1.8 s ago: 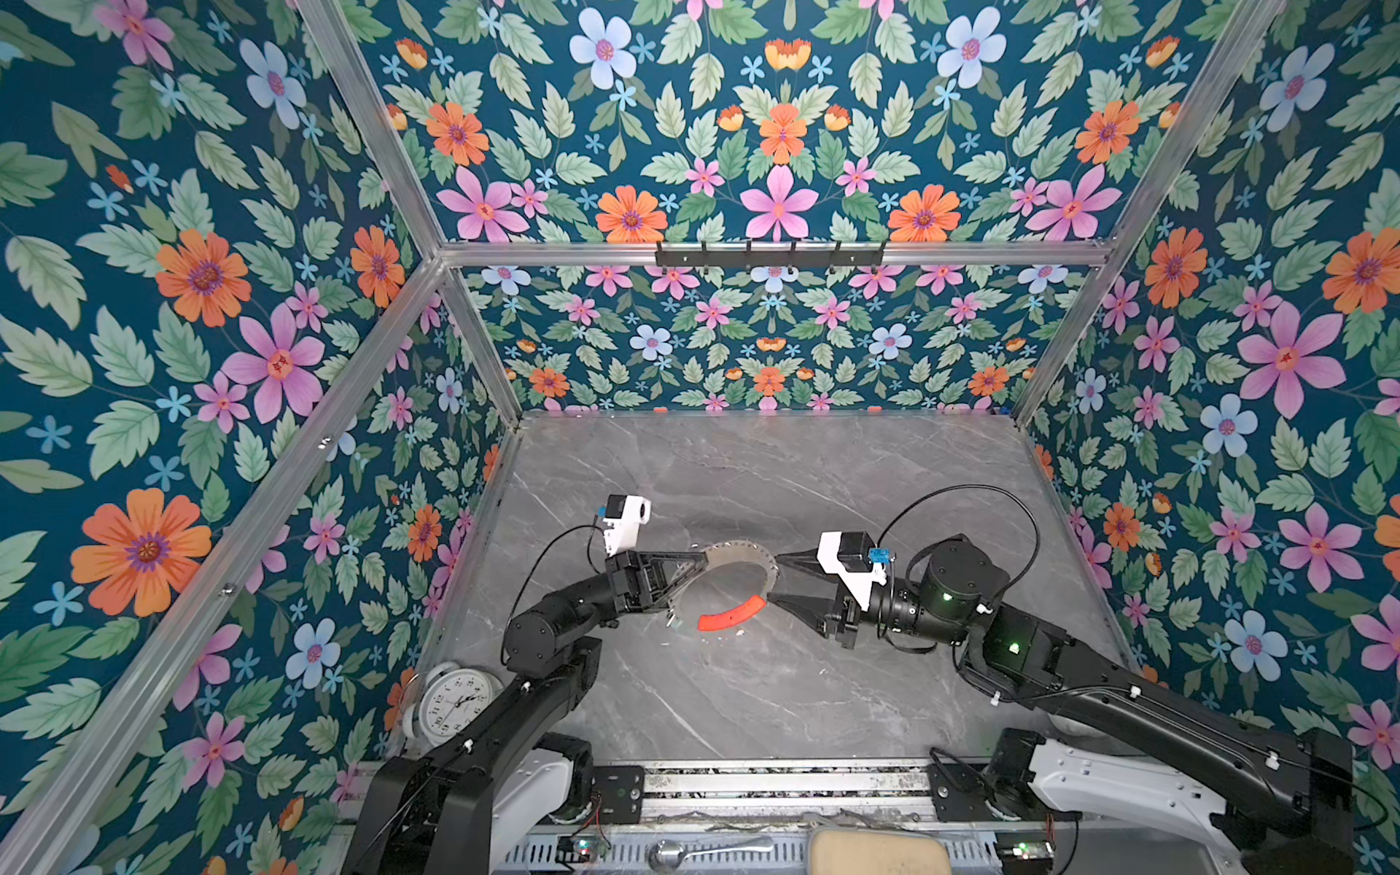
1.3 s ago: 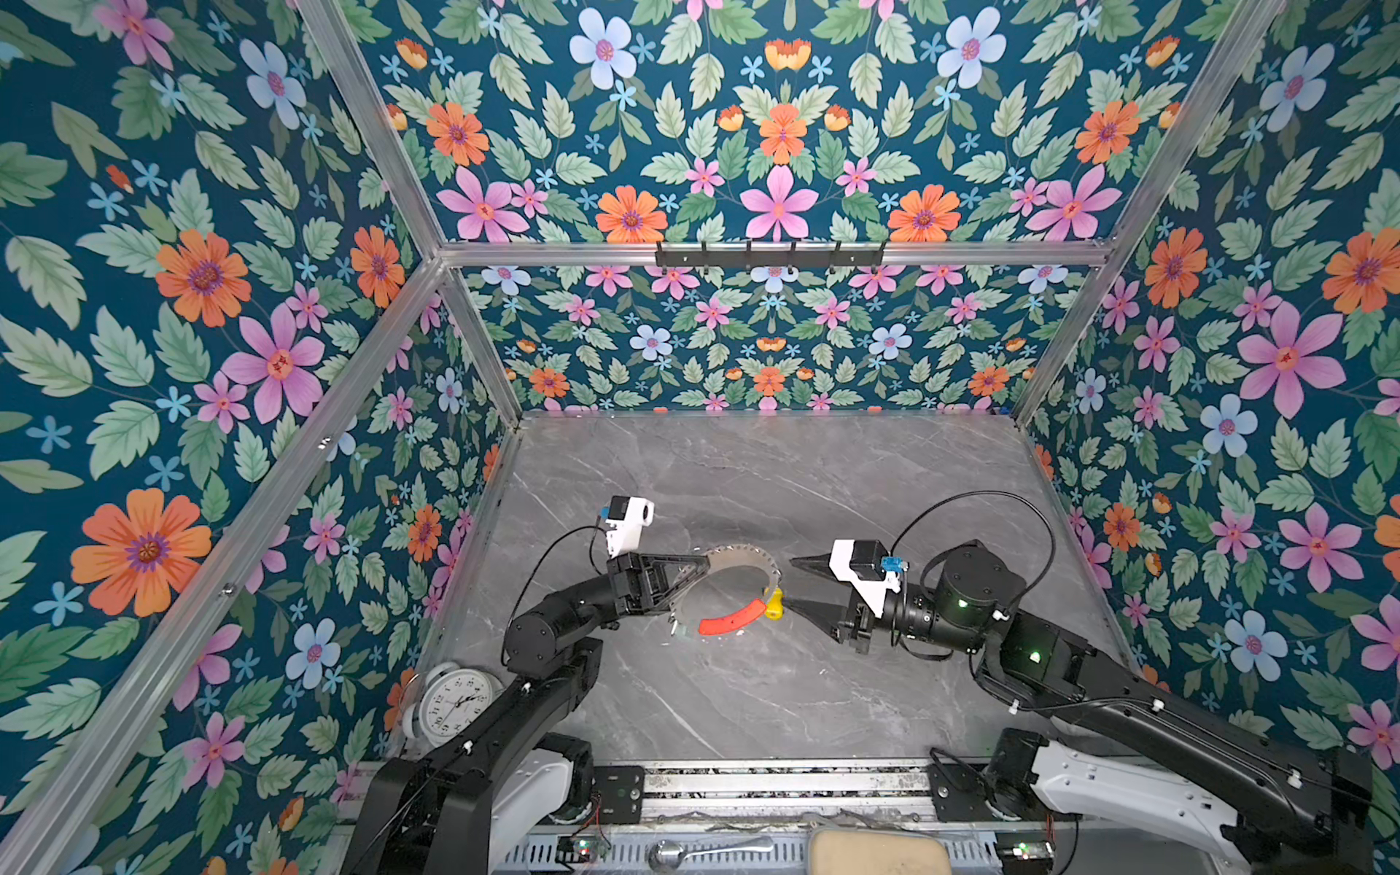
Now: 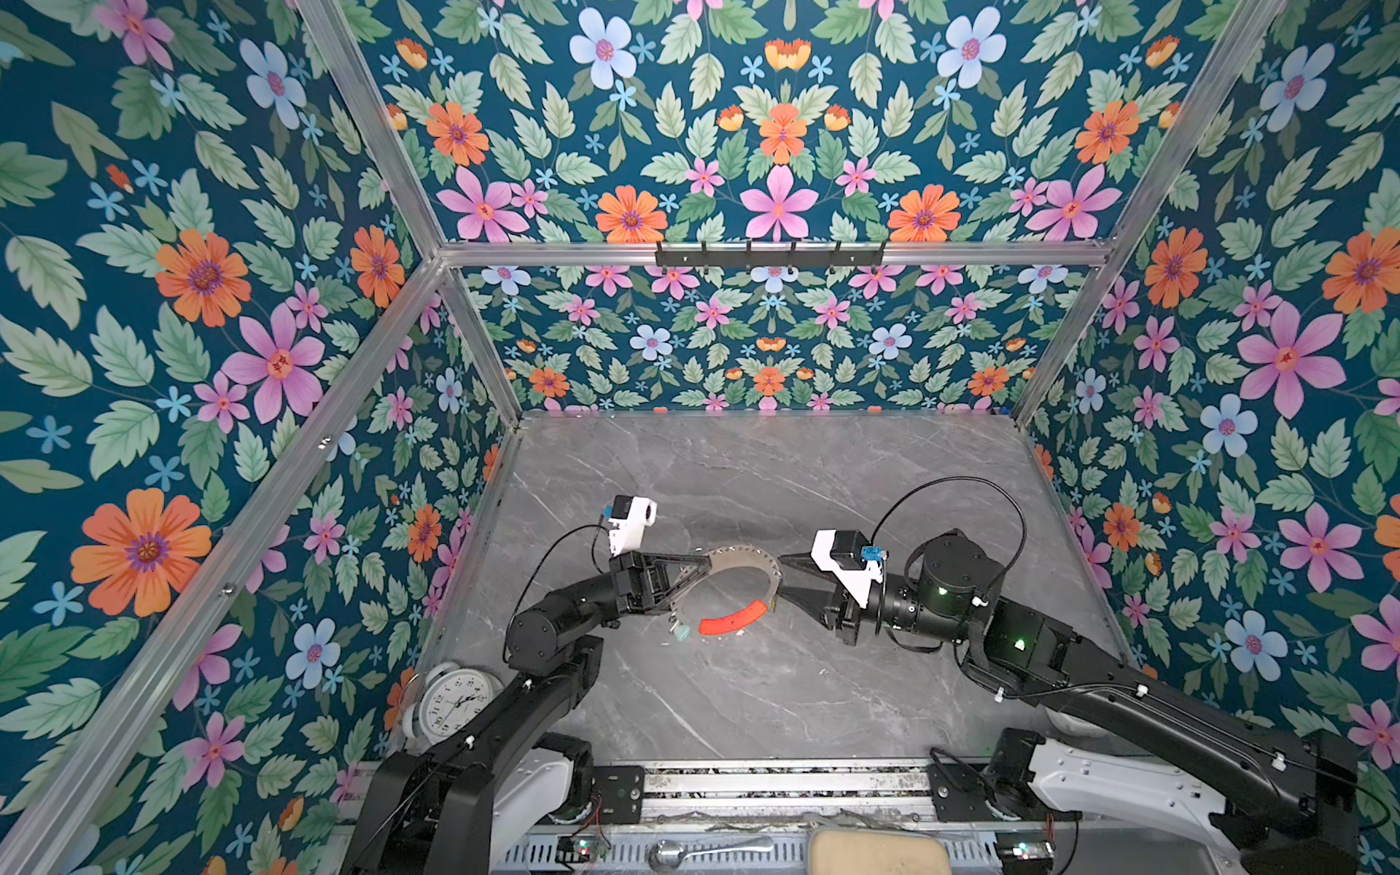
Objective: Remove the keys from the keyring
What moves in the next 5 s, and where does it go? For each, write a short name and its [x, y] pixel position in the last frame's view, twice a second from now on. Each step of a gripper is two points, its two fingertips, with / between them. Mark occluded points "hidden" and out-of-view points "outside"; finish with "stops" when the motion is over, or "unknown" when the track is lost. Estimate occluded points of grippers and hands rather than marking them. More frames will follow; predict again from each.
large metal keyring with red grip: [726, 588] [726, 591] [728, 597] [730, 602] [731, 596] [756, 592] [790, 598] [771, 593] stops
mint-green-headed key: [678, 628] [676, 628] [678, 637] [681, 642] [679, 634] [723, 623] [797, 620] [761, 623] [778, 642] [798, 644] [762, 632]
robot's left gripper: [708, 563]/[708, 563] [708, 566]/[708, 566] [710, 570]/[710, 570] [713, 572]/[712, 572] [715, 565]/[703, 559] [694, 516]/[702, 525] [678, 504]/[699, 512] [760, 528]/[762, 543] [779, 546]/[779, 554] [786, 555]/[786, 559] [788, 555]/[788, 555]
robot's right gripper: [773, 588]/[781, 562] [774, 577]/[776, 572] [782, 585]/[782, 584] [783, 598]/[783, 596] [784, 595]/[784, 593] [788, 575]/[788, 574] [799, 555]/[800, 554] [786, 564]/[786, 562] stops

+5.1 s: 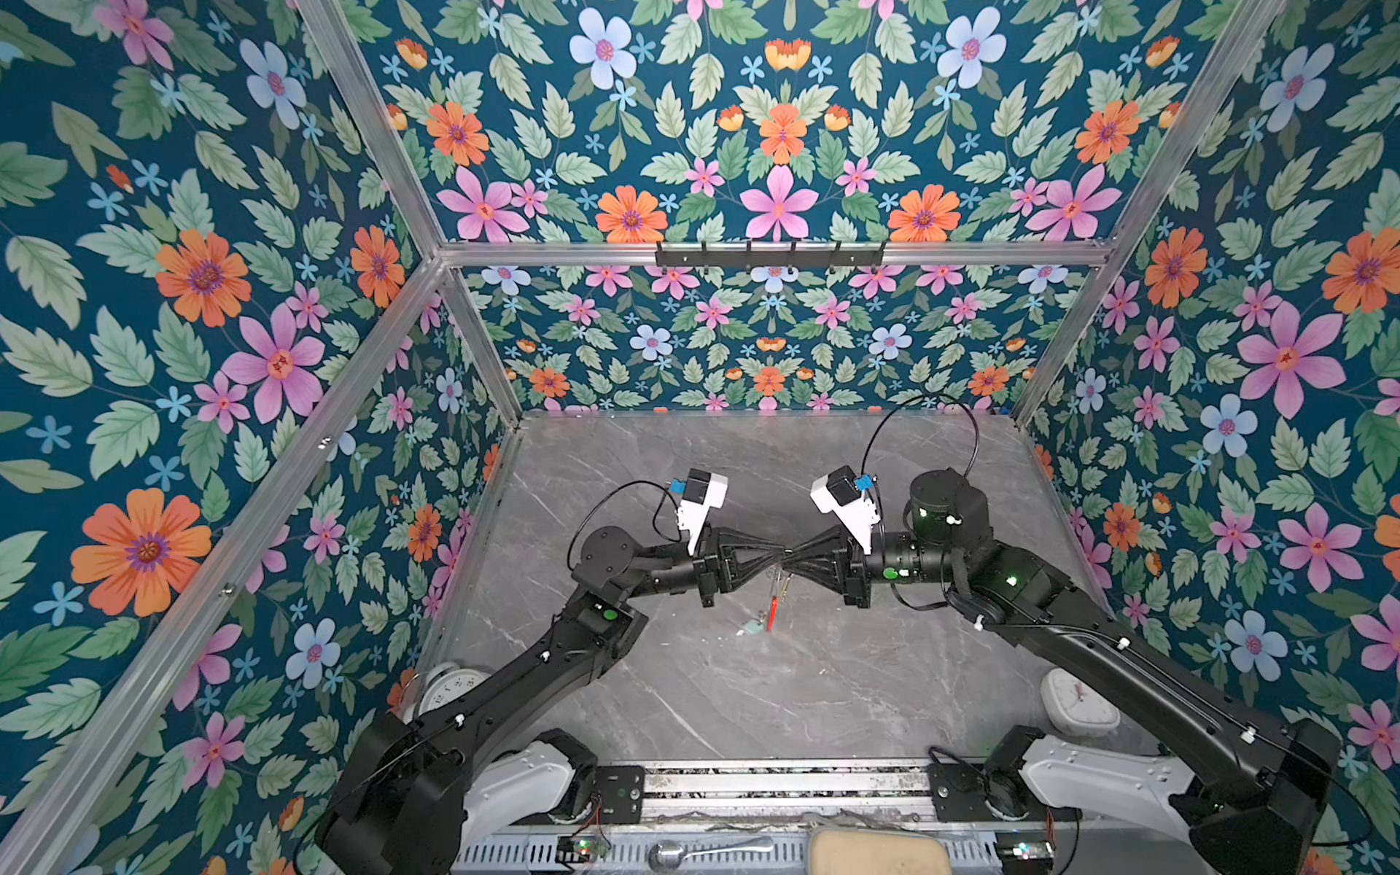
large metal keyring with red grip: [774, 602] [783, 595] [774, 584] [766, 571] [775, 579] [783, 587] [785, 587] [773, 581] [758, 549] [748, 544] [771, 563]
yellow-headed key: [785, 582] [787, 573] [779, 567] [768, 556] [779, 561] [790, 566] [789, 567] [773, 559] [751, 528] [746, 525] [771, 545]
mint-green-headed key: [750, 628] [796, 645] [772, 626] [746, 602] [772, 614] [798, 627] [796, 631] [772, 629] [762, 582] [742, 576] [770, 602]
robot's left gripper: [786, 553]/[786, 553] [778, 542]/[778, 542] [770, 533]/[770, 533] [763, 524]/[763, 524] [762, 522]/[762, 522] [771, 528]/[775, 547] [784, 546]/[785, 549] [765, 535]/[765, 535] [743, 504]/[743, 504] [738, 507]/[739, 507] [768, 519]/[768, 519]
robot's right gripper: [783, 562]/[784, 557] [803, 555]/[814, 526] [794, 534]/[798, 513] [779, 535]/[778, 523] [773, 528]/[773, 527] [787, 536]/[787, 535] [790, 545]/[791, 544] [804, 537]/[812, 513] [816, 501]/[837, 488] [818, 508]/[842, 498] [793, 528]/[804, 508]

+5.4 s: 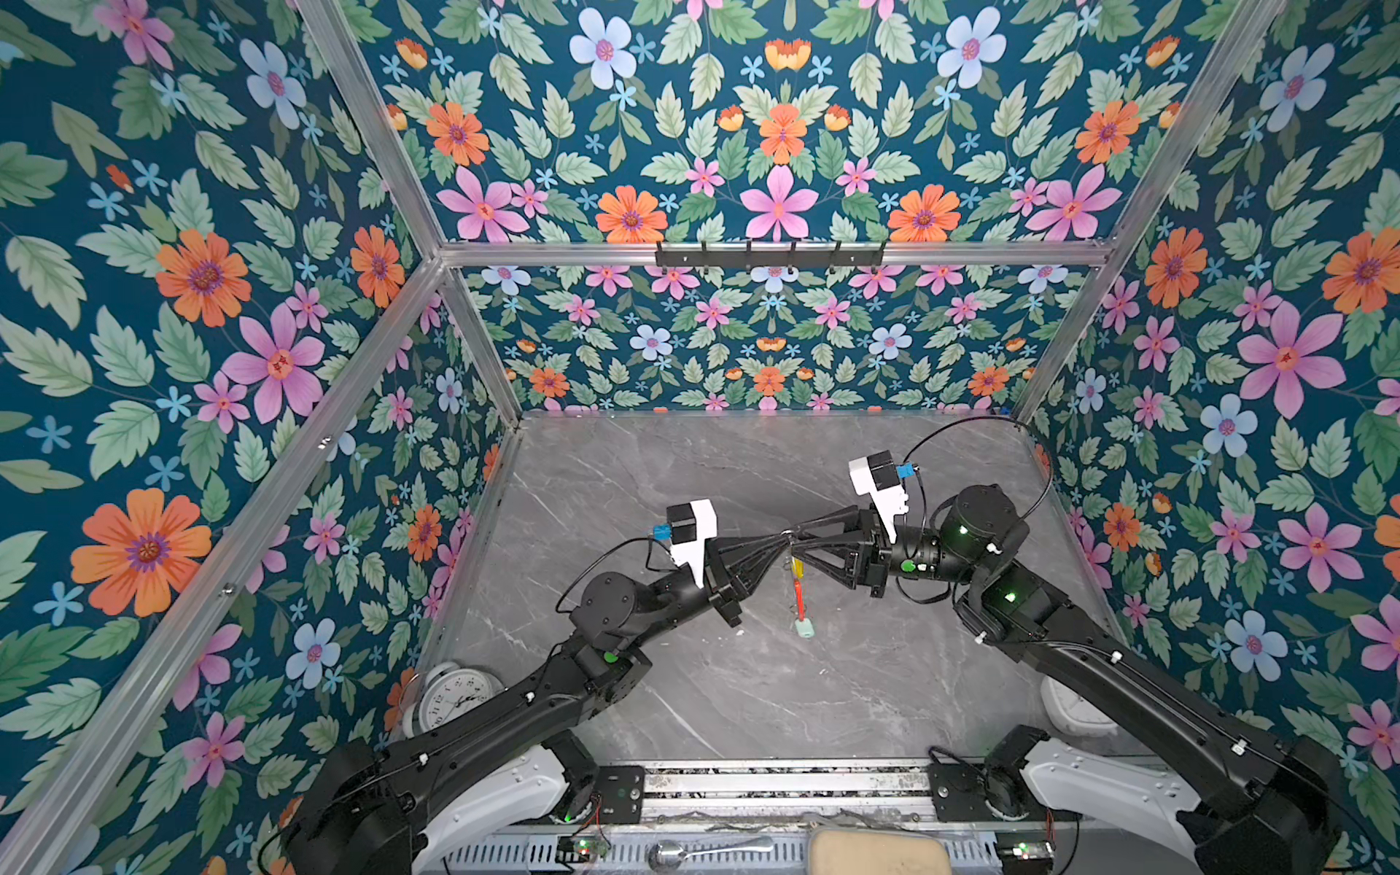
large metal keyring with red grip: [796, 582] [793, 583] [791, 583] [788, 587] [784, 594] [783, 595] [775, 588] [766, 576] [769, 574] [776, 581] [784, 588]
yellow-headed key: [796, 564] [795, 563] [795, 561] [796, 567] [795, 576] [792, 577] [779, 568] [768, 553] [771, 551] [780, 561] [789, 572]
mint-green-headed key: [803, 626] [797, 626] [787, 622] [777, 620] [779, 623] [783, 628] [767, 630] [756, 627] [770, 624] [783, 621] [795, 617]
robot's left gripper: [786, 538]/[786, 538] [785, 542]/[785, 542] [784, 538]/[784, 538] [779, 526]/[786, 540] [780, 532]/[783, 546] [787, 546]/[787, 548] [776, 546]/[776, 546] [761, 517]/[761, 518] [758, 515]/[758, 515] [757, 514]/[757, 517] [767, 507]/[767, 527]
robot's right gripper: [793, 547]/[794, 531] [794, 537]/[794, 530] [790, 534]/[790, 533] [795, 537]/[795, 536] [798, 546]/[798, 545] [790, 548]/[790, 547] [790, 547]/[795, 529] [778, 527]/[780, 510] [769, 523]/[769, 515] [767, 520]/[767, 519] [783, 541]/[784, 540]

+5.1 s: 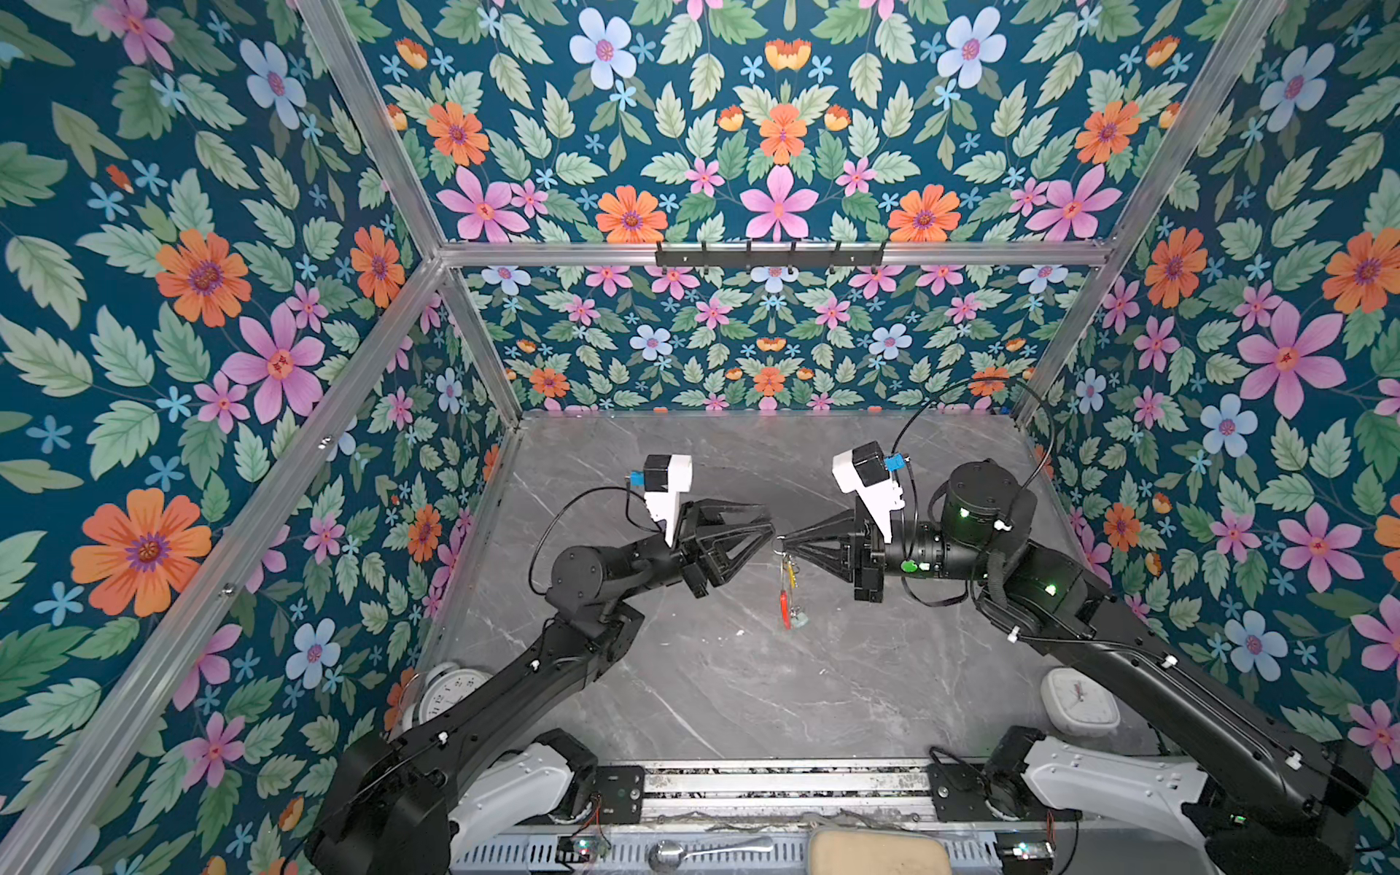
large metal keyring with red grip: [785, 588] [783, 588] [780, 588] [772, 581] [768, 569] [769, 565] [772, 573] [786, 597] [785, 599] [780, 583] [773, 568]
yellow-headed key: [790, 573] [791, 573] [789, 571] [781, 556] [774, 547] [773, 550] [781, 558] [789, 578] [788, 578] [780, 560] [771, 544]
mint-green-headed key: [796, 617] [786, 621] [775, 626] [766, 633] [755, 609] [761, 590] [759, 606] [789, 648] [778, 650] [777, 635] [773, 620]
robot's left gripper: [771, 511]/[772, 527] [783, 533]/[784, 540] [784, 541]/[784, 541] [767, 523]/[767, 524] [763, 516]/[763, 516] [761, 514]/[761, 514] [761, 509]/[762, 531] [780, 534]/[780, 542] [784, 548]/[784, 548] [765, 537]/[765, 537] [758, 514]/[758, 514]
robot's right gripper: [785, 543]/[785, 542] [790, 543]/[790, 542] [790, 545]/[793, 533] [792, 529]/[796, 510] [778, 518]/[779, 508] [772, 517]/[772, 516] [779, 525]/[779, 524] [787, 548]/[787, 547] [788, 546]/[789, 545] [790, 531]/[794, 512] [774, 518]/[777, 504]

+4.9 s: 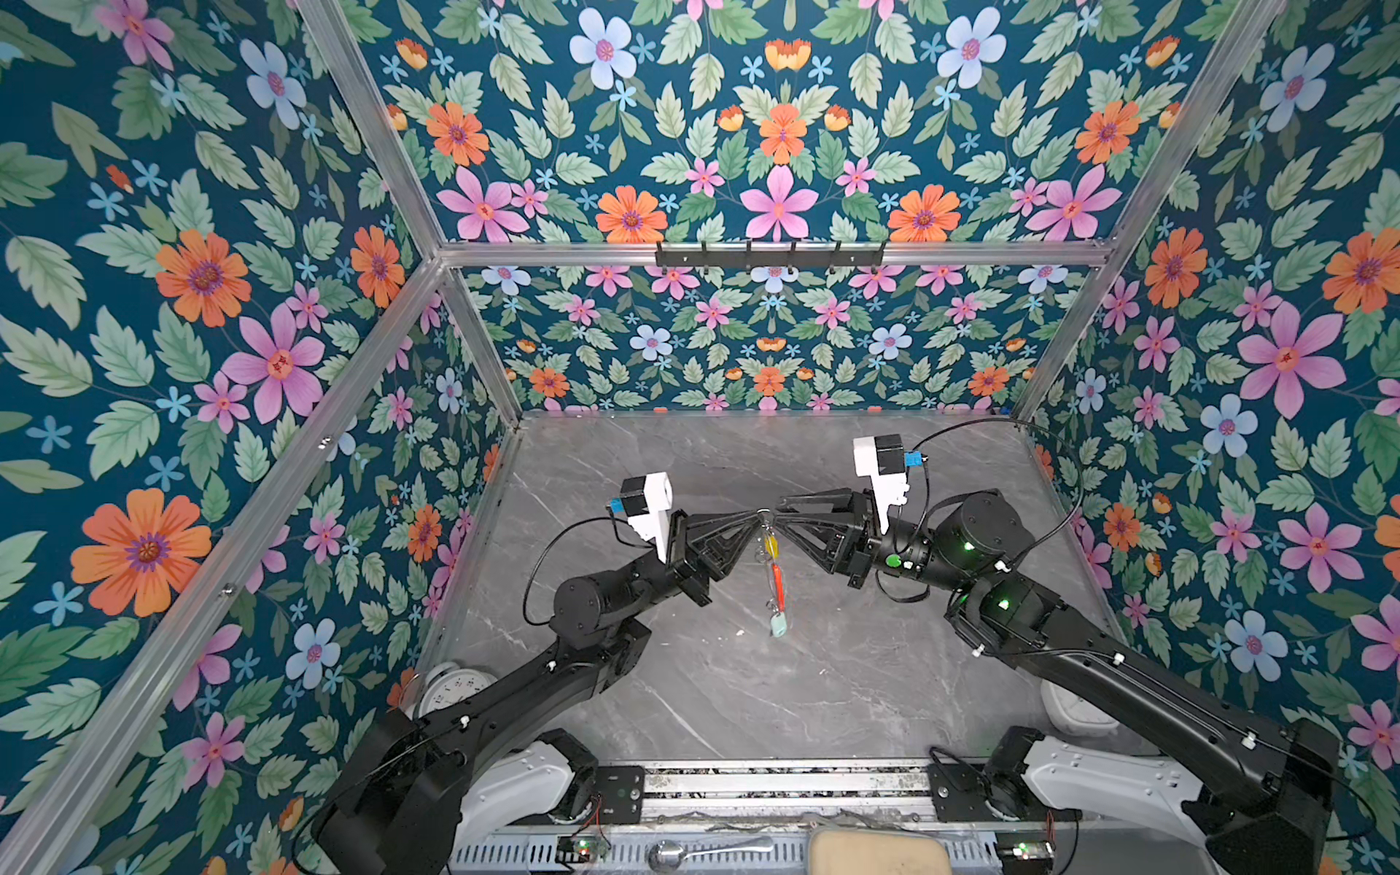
large metal keyring with red grip: [774, 569] [761, 564] [771, 570] [773, 578] [778, 594] [791, 603] [794, 605] [785, 588] [776, 581] [776, 574] [789, 577]
yellow-headed key: [772, 545] [766, 542] [775, 547] [784, 561] [791, 578] [795, 583] [792, 586] [783, 569] stops
mint-green-headed key: [777, 621] [748, 612] [762, 621] [762, 622] [777, 627] [794, 636] [794, 629] [782, 631] [767, 639] [768, 618] [783, 604]
robot's left gripper: [759, 516]/[759, 516] [757, 513]/[757, 513] [757, 512]/[757, 512] [756, 509]/[757, 531] [783, 533]/[785, 545] [787, 551]/[789, 556] [788, 559]/[788, 560] [773, 543]/[773, 543] [765, 528]/[765, 528] [767, 528]/[767, 528] [769, 522]/[767, 541]
robot's right gripper: [776, 518]/[779, 503] [767, 515]/[768, 506] [768, 514]/[768, 512] [787, 528]/[787, 527] [790, 552]/[790, 551] [793, 559]/[793, 558] [792, 560]/[793, 559] [788, 542]/[793, 522] [780, 529]/[782, 517] [779, 534]/[779, 529] [783, 535]/[783, 533]

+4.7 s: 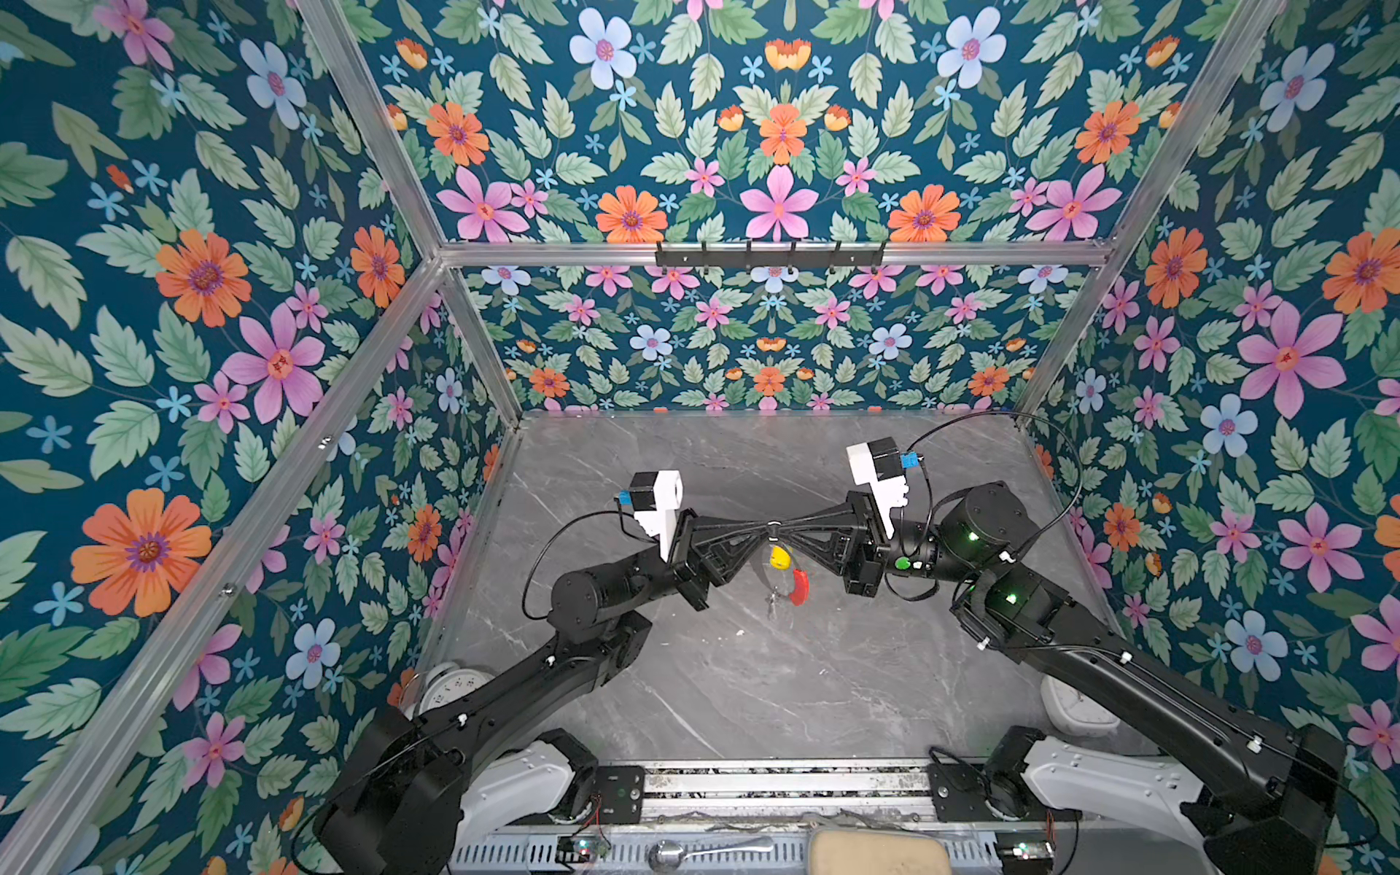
large metal keyring with red grip: [779, 571] [796, 582] [793, 593] [796, 584] [792, 583] [787, 582] [781, 568] [777, 538] [767, 545] [767, 547] [764, 561]
yellow-headed key: [779, 556] [792, 567] [794, 578] [796, 569] [794, 568] [792, 567] [782, 550] [772, 527] [770, 518] [767, 521] [766, 540]
mint-green-headed key: [772, 602] [790, 606] [786, 641] [791, 622] [785, 624] [779, 626] [772, 611] [781, 575] [766, 592] stops
robot's left gripper: [768, 528]/[768, 528] [768, 519]/[767, 539] [782, 529]/[785, 538] [787, 545]/[787, 548] [787, 543]/[788, 547] [788, 545]/[788, 547] [777, 538]/[777, 539] [764, 510]/[764, 510] [761, 503]/[762, 503] [760, 498]/[760, 498] [758, 517]/[758, 517]
robot's right gripper: [778, 531]/[778, 530] [787, 541]/[787, 540] [792, 550]/[792, 549] [790, 542]/[790, 541] [790, 540]/[790, 539] [789, 540]/[789, 539] [792, 556]/[800, 528] [777, 556]/[789, 529] [777, 539]/[778, 537] [774, 542]/[775, 540] [766, 571]/[778, 545]

